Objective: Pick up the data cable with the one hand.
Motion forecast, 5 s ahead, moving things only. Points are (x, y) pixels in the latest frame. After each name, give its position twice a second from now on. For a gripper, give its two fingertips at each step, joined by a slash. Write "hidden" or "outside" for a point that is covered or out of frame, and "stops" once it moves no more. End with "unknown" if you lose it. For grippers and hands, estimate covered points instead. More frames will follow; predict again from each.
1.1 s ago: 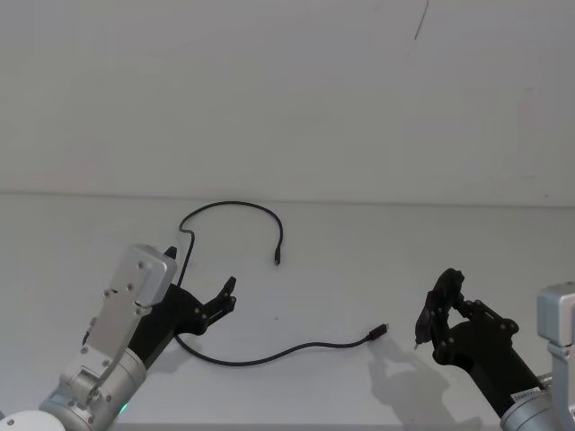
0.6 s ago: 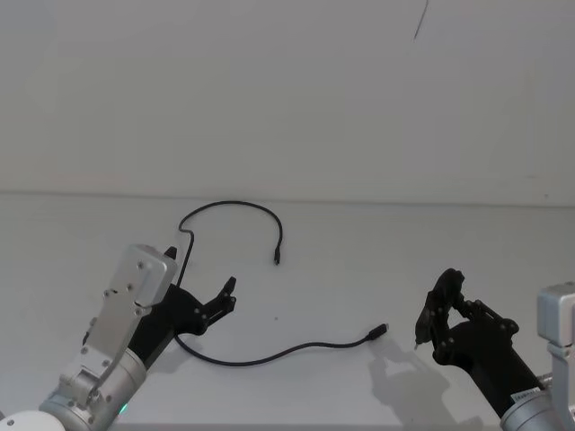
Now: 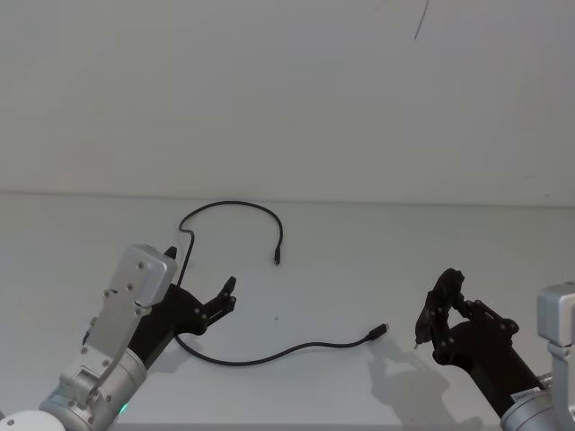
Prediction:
robot's left gripper: (178, 250)/(234, 281) (178, 250)/(234, 281) (178, 250)/(234, 281) (199, 253)/(250, 287) (245, 272)/(287, 314) (287, 293)/(317, 338) (302, 302)/(329, 347) (305, 308)/(329, 351) (312, 316)/(333, 354) (321, 329)/(331, 347) (323, 337)/(325, 341)

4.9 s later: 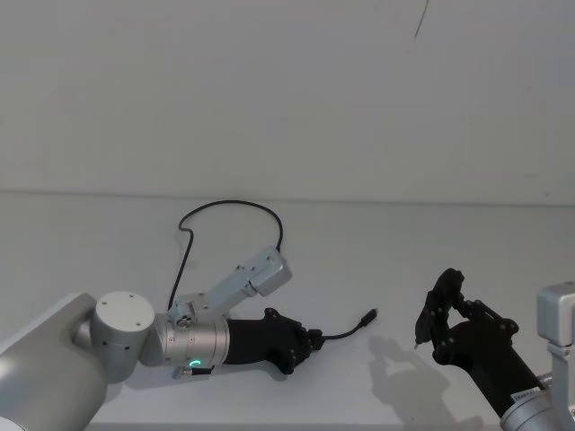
black data cable: (241, 287) (236, 287) (232, 287) (227, 288) (223, 295) stops
black electric screwdriver: (438, 306) (438, 306) (438, 306) (438, 306) (438, 306) (432, 298) (417, 274) (401, 250) (392, 246) (385, 249) (380, 255)
robot's left gripper: (323, 337)/(325, 341) (324, 330)/(326, 334) (308, 314)/(310, 317) (281, 333)/(283, 337) (276, 343)/(278, 347) (280, 343)/(282, 347) stops
robot's right gripper: (433, 297)/(449, 293) (433, 297)/(449, 293) (433, 297)/(449, 293) (433, 297)/(449, 293) (433, 297)/(449, 293) (430, 293)/(447, 289) (409, 260)/(425, 257) (396, 239)/(413, 235) (388, 235)/(404, 231) (381, 240)/(396, 237) (375, 248)/(391, 244)

